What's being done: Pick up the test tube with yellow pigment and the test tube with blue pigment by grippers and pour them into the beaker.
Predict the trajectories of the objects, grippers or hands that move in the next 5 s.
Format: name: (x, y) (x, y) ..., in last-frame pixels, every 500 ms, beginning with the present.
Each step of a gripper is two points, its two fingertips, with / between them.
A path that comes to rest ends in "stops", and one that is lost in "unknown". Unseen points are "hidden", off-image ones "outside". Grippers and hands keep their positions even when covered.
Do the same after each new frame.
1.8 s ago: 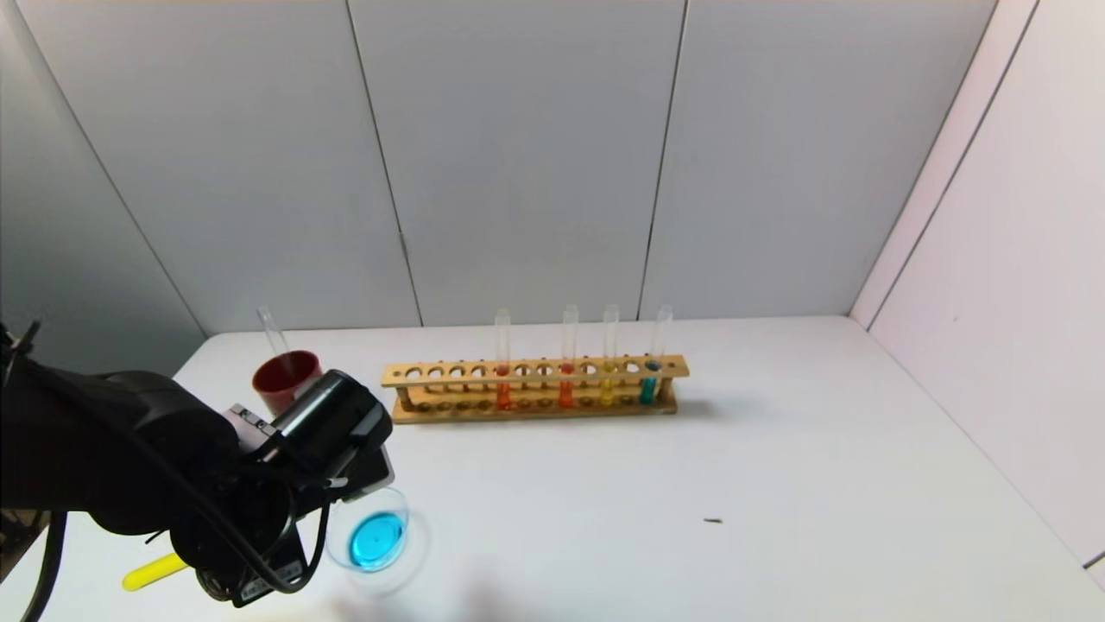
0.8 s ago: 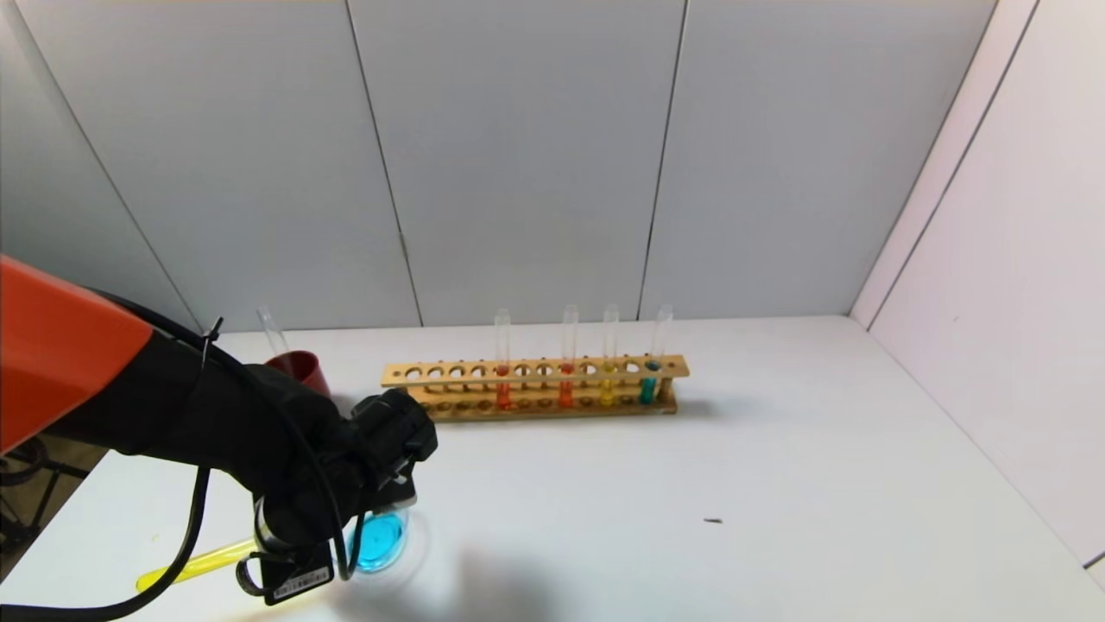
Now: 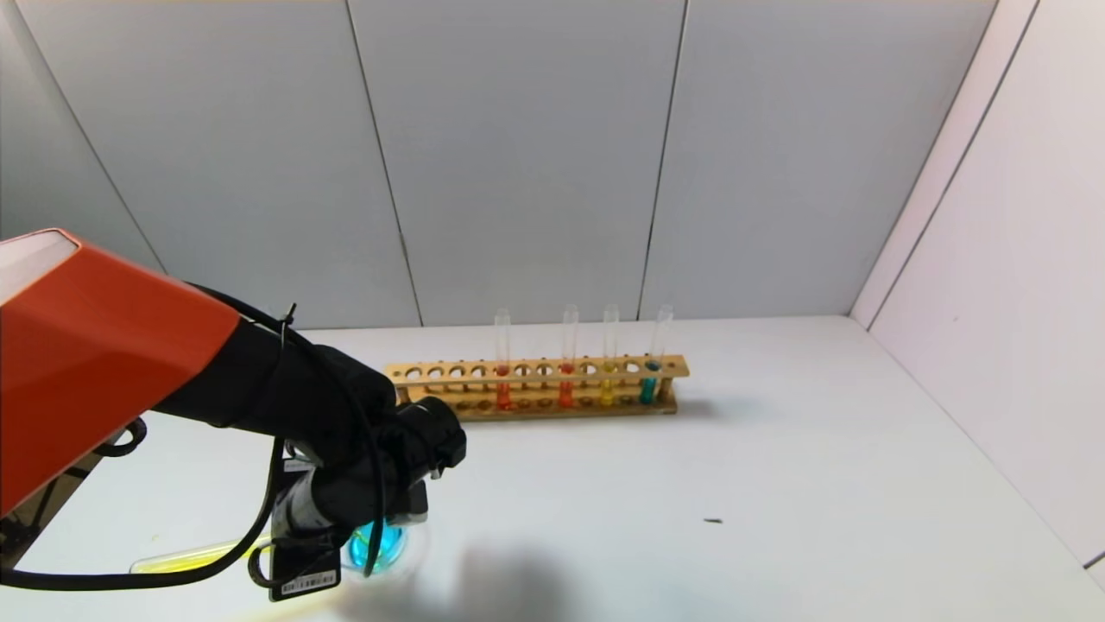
test tube with yellow liquid: (256, 544) (244, 543) (242, 529) (248, 527) (243, 525) (253, 526) (263, 528) (273, 527) (273, 507) (268, 450) (258, 360)
robot's left gripper: (288, 532)/(288, 548) (279, 535)/(277, 552) (279, 522)/(276, 539) (285, 521)/(282, 537) (280, 522)/(276, 539) (281, 522)/(277, 539) (285, 521)/(282, 537) (310, 509)/(314, 524) (295, 501)/(302, 515) (302, 420)/(315, 429) (267, 325)/(284, 329)

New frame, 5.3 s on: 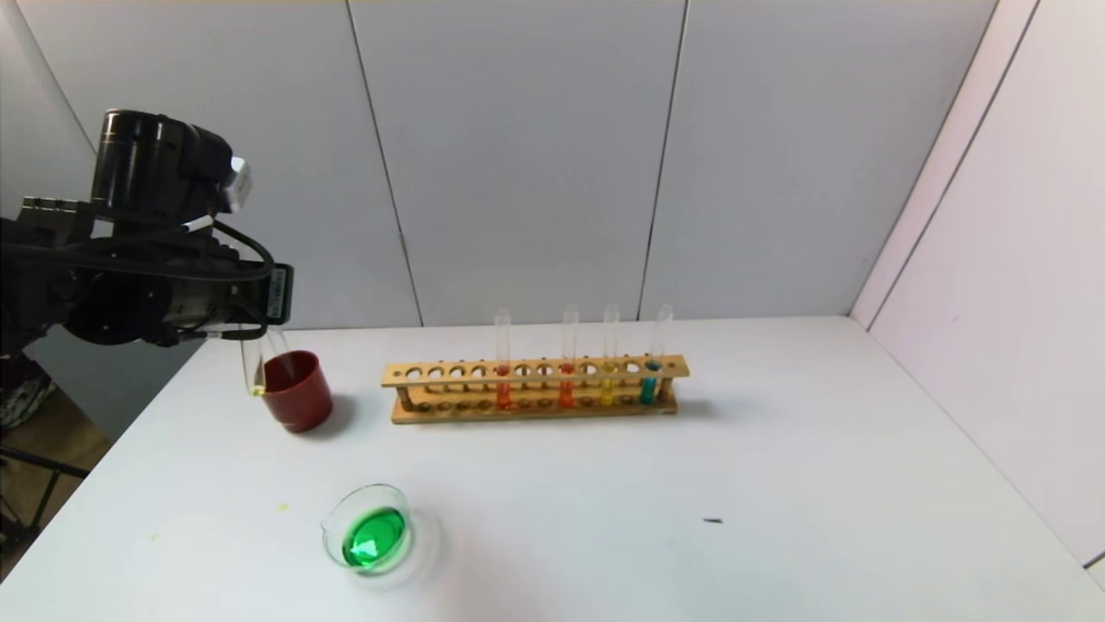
test tube with yellow liquid: (249, 314) (257, 319) (271, 329) (285, 349) (292, 366) (296, 375) stops
robot's left gripper: (249, 291)/(265, 293) (245, 290)/(259, 290) (269, 305)/(282, 305) (283, 323)/(296, 323) (293, 346)/(307, 346) (263, 350)/(325, 348) (192, 299)/(291, 300) (37, 303)/(181, 305) outside outside outside

